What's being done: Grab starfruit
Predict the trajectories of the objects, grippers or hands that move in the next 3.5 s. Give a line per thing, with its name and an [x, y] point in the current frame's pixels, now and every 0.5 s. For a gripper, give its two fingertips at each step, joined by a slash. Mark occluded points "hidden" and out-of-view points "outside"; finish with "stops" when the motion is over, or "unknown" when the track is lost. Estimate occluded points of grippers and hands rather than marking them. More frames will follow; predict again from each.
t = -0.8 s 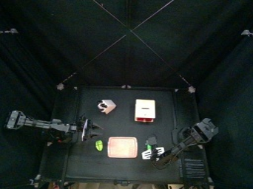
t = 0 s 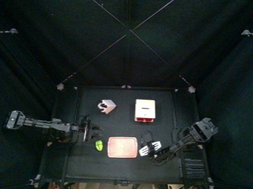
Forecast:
left gripper: [102, 135]/[104, 129] [97, 137]/[99, 132] [92, 141]/[91, 136] [96, 143]/[92, 139] [99, 145]/[93, 143] [101, 147]/[94, 144] stops
right gripper: [143, 151]/[152, 147] [144, 146]/[153, 143] [146, 145]/[155, 142] stops

